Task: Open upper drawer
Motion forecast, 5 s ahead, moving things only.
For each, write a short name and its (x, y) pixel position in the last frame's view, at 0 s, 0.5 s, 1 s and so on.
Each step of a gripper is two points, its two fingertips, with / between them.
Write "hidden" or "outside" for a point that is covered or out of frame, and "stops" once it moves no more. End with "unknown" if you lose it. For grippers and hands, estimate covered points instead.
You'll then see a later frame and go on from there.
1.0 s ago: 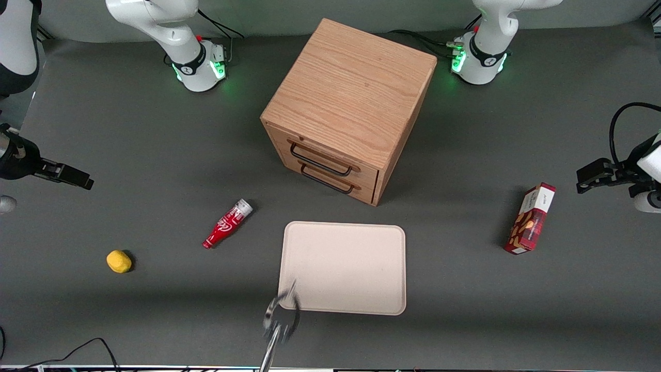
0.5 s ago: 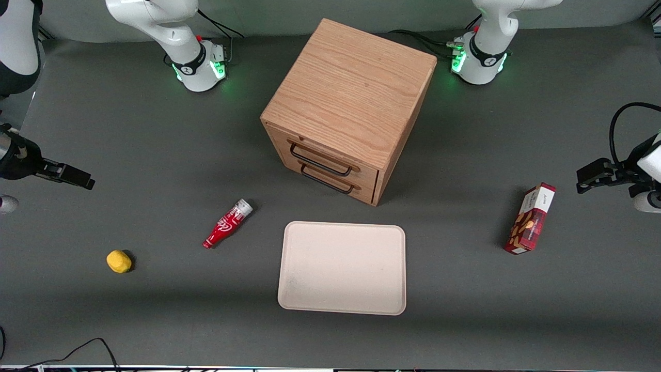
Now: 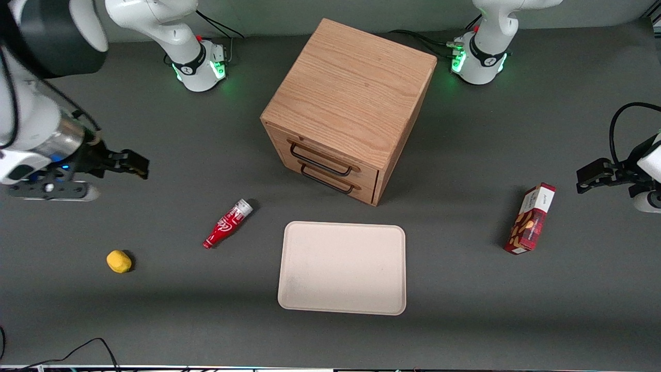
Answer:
upper wooden drawer with black handle: (340, 120) (340, 120) (340, 120) (340, 120) (340, 120) (340, 120) (340, 120) (335, 128) (325, 150) (315, 171) (303, 194)
left gripper: (146, 177)/(148, 161) (222, 149)/(214, 132) (277, 133)/(263, 118) (301, 138)/(284, 126) (317, 146)/(299, 135) (326, 153)/(309, 144) (326, 159)/(314, 153) (316, 172)/(306, 167) (303, 195)/(294, 191) (289, 217)/(280, 213) (272, 235)/(261, 230)

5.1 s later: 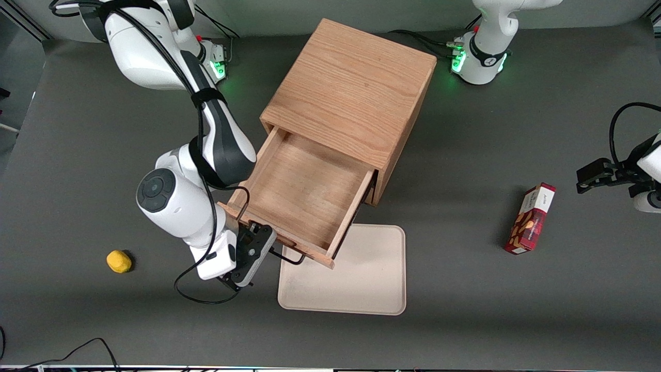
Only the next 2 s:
left gripper: (270, 238)/(259, 233) (274, 233)/(259, 225) (274, 225)/(260, 210) (202, 215)/(194, 200) (126, 216)/(121, 200)

